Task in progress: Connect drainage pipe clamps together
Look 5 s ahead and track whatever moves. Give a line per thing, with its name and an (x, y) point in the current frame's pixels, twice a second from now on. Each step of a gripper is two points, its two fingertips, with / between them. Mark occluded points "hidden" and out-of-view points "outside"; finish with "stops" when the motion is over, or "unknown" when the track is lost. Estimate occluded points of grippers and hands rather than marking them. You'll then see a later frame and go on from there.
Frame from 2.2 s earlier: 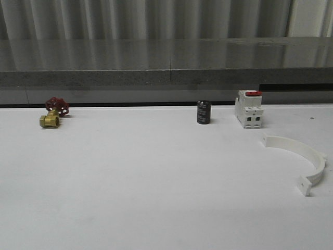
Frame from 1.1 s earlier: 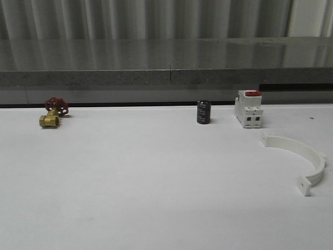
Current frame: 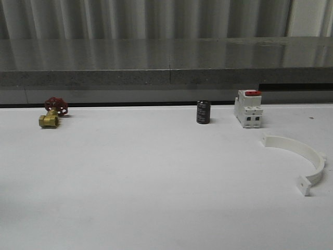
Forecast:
white half-ring pipe clamp: hidden hidden hidden hidden (2, 97) (52, 115) (112, 142) (129, 156) (130, 158) stops
left gripper: outside outside outside outside outside outside (84, 151)/(99, 148) (103, 164)/(119, 161) (101, 165)/(123, 161) (86, 161)/(130, 156) (31, 118)/(71, 113)

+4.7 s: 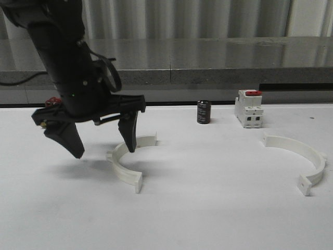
left gripper: (79, 158)/(132, 152) (0, 91)/(30, 87) outside outside outside outside outside outside outside outside outside
right gripper: outside outside outside outside outside outside outside outside (309, 134)/(332, 135) (304, 151)/(332, 152) (300, 159)/(332, 161)

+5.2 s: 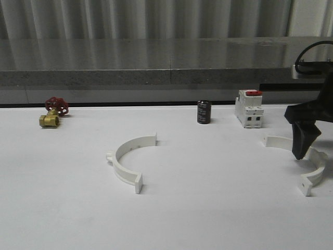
white half-ring pipe clamp: (129, 161) (129, 161) (129, 161) (129, 161) (129, 161) (129, 161) (129, 161) (129, 161) (127, 161) (126, 160) (122, 159)
white half-ring pipe clamp: (300, 160) (299, 158) (297, 154) (221, 142) (199, 144) (190, 148) (182, 153) (181, 157) (173, 160) (167, 159) (162, 159)
right gripper: (298, 159)/(332, 161) (303, 166)/(331, 166) (311, 160)/(327, 160) (232, 147)/(247, 147) (210, 148)/(225, 149) (201, 151)/(217, 153) (193, 155)/(209, 158) (191, 159)/(207, 163) (183, 163)/(199, 167) (177, 162)/(193, 167) (166, 159)/(188, 163)

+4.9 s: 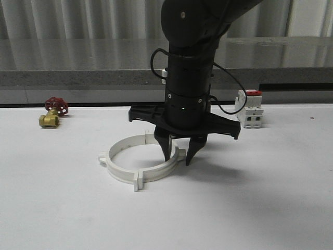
right gripper: (167, 161)/(187, 166) (162, 151)/(191, 153) (210, 124)/(239, 125) (293, 86)/(317, 86) outside outside outside outside outside outside outside

